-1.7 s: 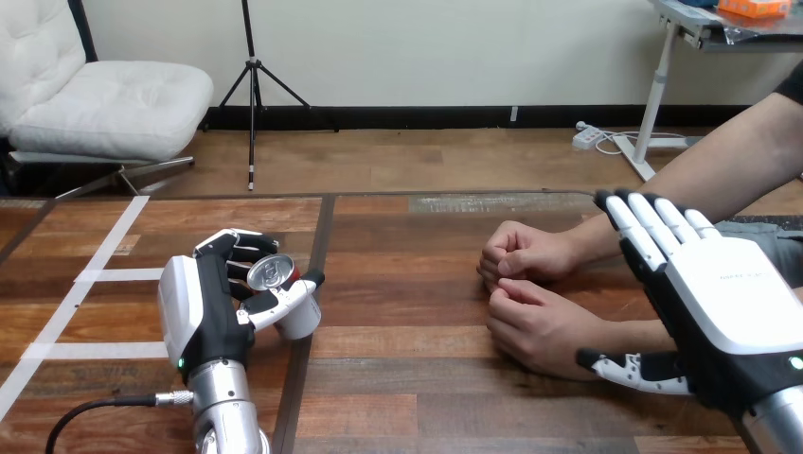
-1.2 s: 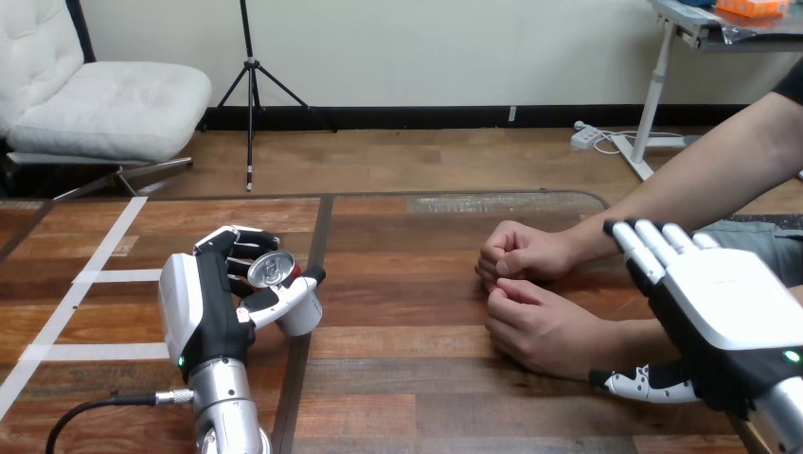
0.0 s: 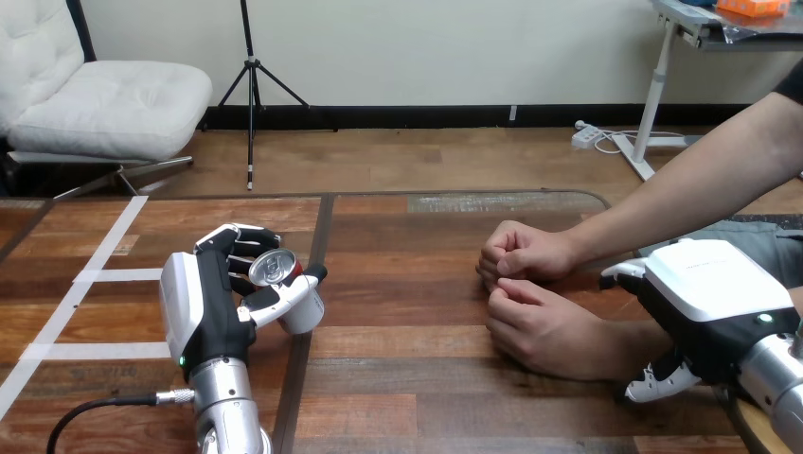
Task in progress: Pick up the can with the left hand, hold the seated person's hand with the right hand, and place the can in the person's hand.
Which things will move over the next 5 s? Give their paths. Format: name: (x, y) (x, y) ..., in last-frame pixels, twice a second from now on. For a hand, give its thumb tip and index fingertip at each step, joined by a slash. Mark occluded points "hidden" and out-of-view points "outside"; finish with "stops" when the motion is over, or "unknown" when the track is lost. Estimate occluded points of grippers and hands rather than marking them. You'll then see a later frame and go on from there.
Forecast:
red and white can: (286, 292) (286, 288) (286, 284) (286, 281) (284, 281) stops
left robot hand: (320, 271)/(277, 238) (319, 267)/(276, 234) (319, 263)/(275, 231) (318, 261)/(274, 228) (316, 260)/(273, 228) (313, 258)/(270, 226) stops
right robot hand: (624, 396)/(604, 281) (626, 402)/(606, 293) (629, 407)/(608, 306) (632, 411)/(609, 314) (633, 414)/(608, 314) (632, 409)/(607, 314) (627, 395)/(606, 312) (622, 384)/(603, 307) (620, 375)/(602, 301) (619, 371)/(609, 296) (618, 368)/(614, 292)

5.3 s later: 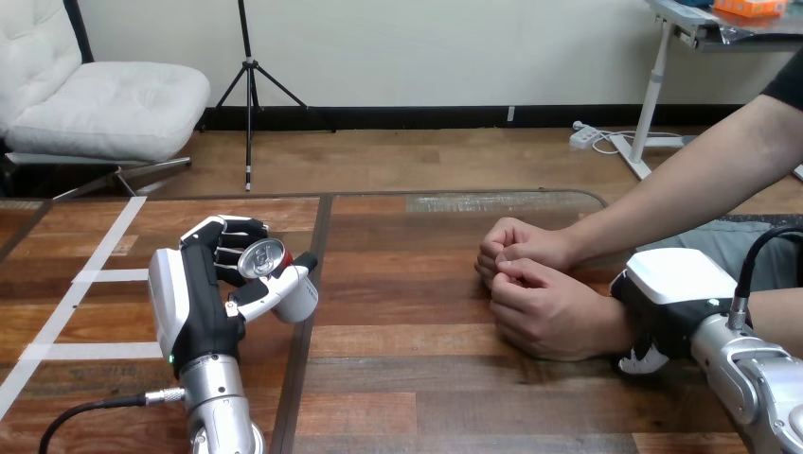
red and white can: (279, 281) (279, 281) (279, 277) (280, 275) (282, 274) (286, 272) (307, 273) (344, 280) (395, 284) (438, 279) (455, 283)
left robot hand: (310, 260)/(266, 228) (310, 260)/(266, 228) (311, 256)/(267, 224) (312, 254)/(268, 221) (313, 253)/(270, 220) (319, 252)/(275, 218) (339, 254)/(297, 219) (374, 263)/(338, 226) (427, 269)/(393, 228) (474, 269)/(438, 222) (491, 277)/(457, 229)
right robot hand: (617, 366)/(616, 291) (617, 364)/(617, 287) (619, 364)/(618, 286) (619, 365)/(619, 284) (617, 365)/(618, 282) (611, 362)/(616, 278) (606, 354)/(614, 271) (602, 344)/(611, 261) (598, 340)/(608, 256) stops
human hand on the right: (501, 265)/(496, 280) (501, 266)/(497, 281) (499, 268)/(495, 283) (497, 270)/(493, 285) (492, 270)/(489, 285) (487, 265)/(483, 280) (481, 252)/(473, 268) (476, 238)/(458, 258) (471, 229)/(435, 274) (466, 229)/(428, 302) (463, 232)/(422, 329)

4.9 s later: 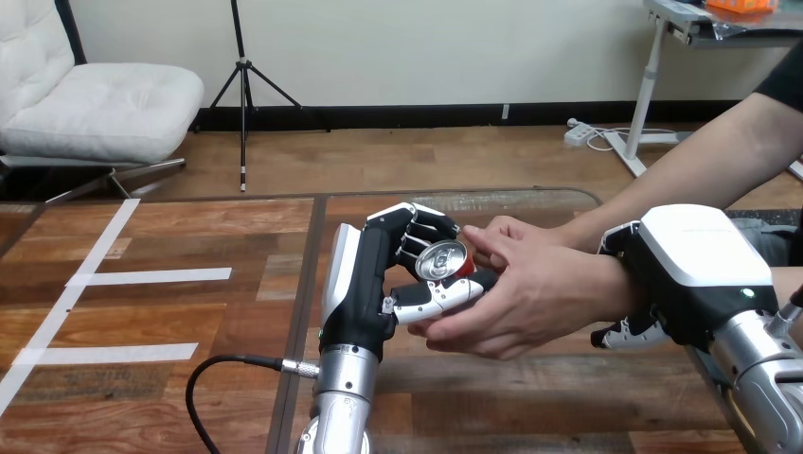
red and white can: (455, 283) (457, 284) (461, 286) (464, 286) (471, 285) (477, 285) (478, 281) (478, 276) (481, 272) (485, 271) (490, 272)
left robot hand: (491, 277)/(457, 229) (493, 277)/(460, 230) (497, 278)/(465, 232) (500, 278)/(468, 232) (506, 278)/(474, 232) (512, 278)/(481, 232) (512, 276)/(481, 227) (512, 270)/(479, 221) (510, 268)/(485, 209) (516, 274)/(479, 195) (525, 282)/(470, 181)
right robot hand: (595, 339)/(602, 255) (592, 339)/(599, 256) (591, 340)/(597, 258) (591, 340)/(596, 259) (592, 341)/(597, 259) (592, 342)/(597, 260) (592, 342)/(597, 260) (591, 341)/(596, 260) (592, 342)/(596, 261) (594, 350)/(593, 261) (597, 359)/(590, 261)
human hand on the right: (463, 229)/(423, 331) (464, 240)/(419, 326) (469, 251)/(424, 324) (472, 256)/(436, 319) (477, 256)/(443, 318) (483, 256)/(450, 317) (483, 252)/(452, 314) (482, 246)/(452, 310) (484, 244)/(455, 308) (487, 244)/(455, 300) (491, 246)/(454, 290)

